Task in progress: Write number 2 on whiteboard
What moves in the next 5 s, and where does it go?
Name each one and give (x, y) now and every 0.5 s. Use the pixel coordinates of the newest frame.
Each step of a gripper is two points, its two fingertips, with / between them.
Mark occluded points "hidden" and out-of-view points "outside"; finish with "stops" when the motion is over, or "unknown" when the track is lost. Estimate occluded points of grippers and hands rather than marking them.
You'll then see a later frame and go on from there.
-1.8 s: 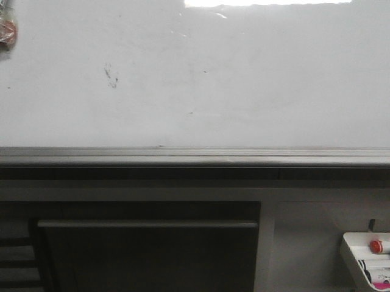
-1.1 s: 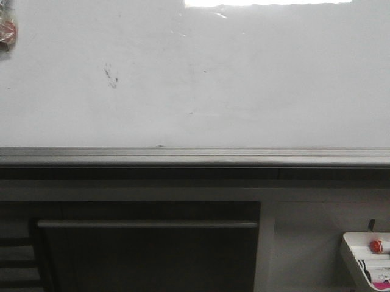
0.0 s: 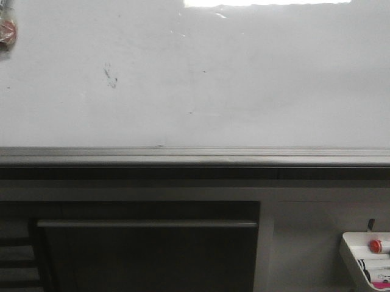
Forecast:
black-tipped marker with taped red magnet: (4, 26) (4, 26) (4, 26) (4, 26) (4, 26) (6, 26) (3, 25) (55, 25) (93, 23) (113, 19) (124, 14)
left gripper: outside outside outside (8, 55)/(0, 9) (5, 54)/(3, 9) (4, 51)/(4, 10) outside (41, 73)/(37, 24) (59, 70)/(57, 26) (77, 66)/(77, 27) (90, 60)/(90, 25)
right gripper: outside outside outside outside outside outside outside (230, 32)/(250, 43) (189, 35)/(209, 43) outside outside

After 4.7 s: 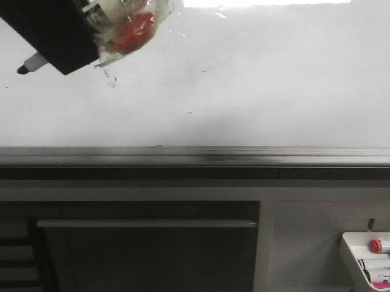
black-tipped marker with taped red magnet: (119, 17) (128, 12) (137, 7) (139, 6) (155, 4) (266, 0) (317, 3) (259, 8) (221, 18) (222, 19) (227, 62)
left gripper: (82, 64)/(82, 27) (95, 58)/(95, 23) (108, 51)/(107, 19) (110, 49)/(109, 18) (94, 36)/(105, 8) outside outside outside outside outside outside
right gripper: outside outside (186, 2)/(180, 0) (185, 6)/(180, 0) (202, 3)/(196, 0) outside (367, 6)/(353, 0) (295, 6)/(281, 0) (247, 19)/(229, 7) (245, 21)/(227, 9) (250, 64)/(232, 54)

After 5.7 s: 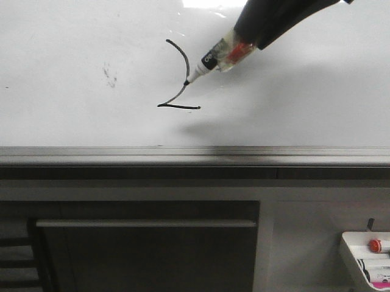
black-tipped marker with taped red magnet: (235, 44) (176, 6) (144, 2) (138, 3) (136, 9) (111, 17) (65, 25) (23, 33) (20, 34) stops
left gripper: outside outside (86, 28)/(90, 16) (136, 30)/(121, 19) (129, 37)/(116, 24) (104, 47)/(93, 27) (64, 52)/(55, 24) (28, 58)/(21, 21) outside outside outside
right gripper: (260, 46)/(241, 33) (229, 4)/(214, 0) outside outside outside outside outside outside outside outside outside

